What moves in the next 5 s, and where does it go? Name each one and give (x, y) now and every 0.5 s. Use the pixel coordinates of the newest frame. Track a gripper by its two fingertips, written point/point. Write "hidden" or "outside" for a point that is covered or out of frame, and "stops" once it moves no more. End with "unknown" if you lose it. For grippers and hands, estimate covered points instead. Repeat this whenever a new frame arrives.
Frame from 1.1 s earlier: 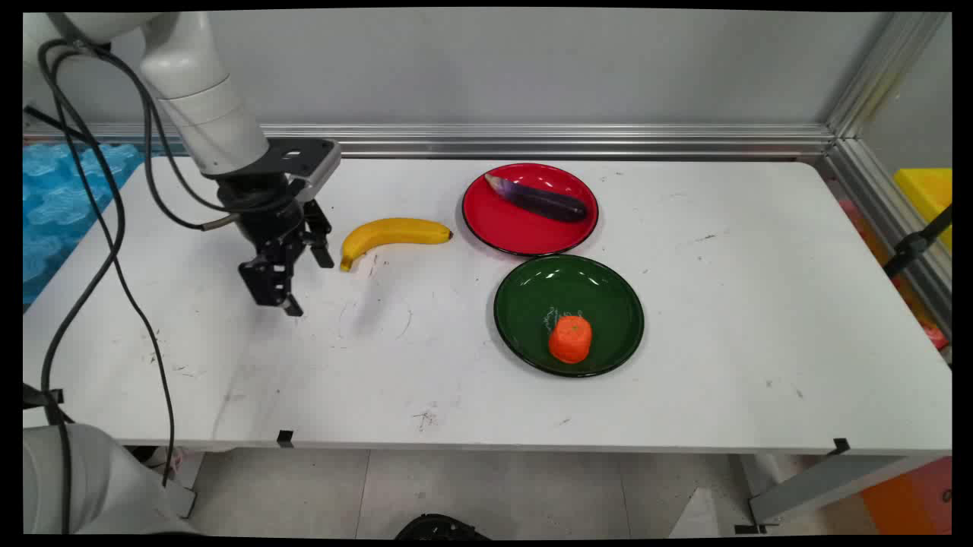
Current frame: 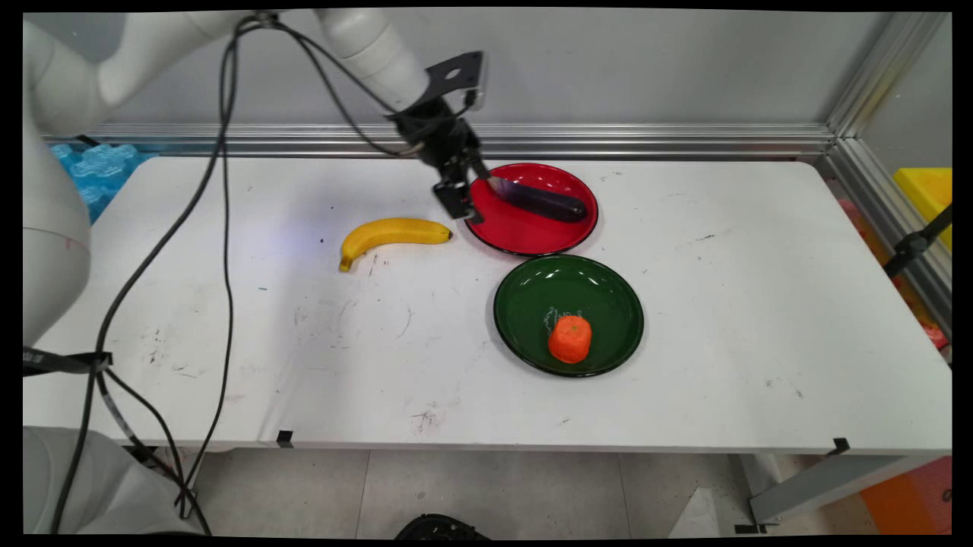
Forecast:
purple eggplant: (540, 201) (540, 201) (540, 201) (540, 201) (540, 200) (541, 198) (545, 193) (558, 185) (570, 202) (569, 235) (564, 260)
black robot gripper: (477, 222)/(488, 178) (522, 207)/(532, 166) (541, 206)/(554, 167) (545, 209)/(560, 172) (545, 211)/(560, 177) (547, 208)/(555, 186) (552, 204)/(560, 183) (568, 197)/(576, 176) (582, 214)/(590, 193) (583, 249)/(591, 226) (579, 275)/(587, 251)

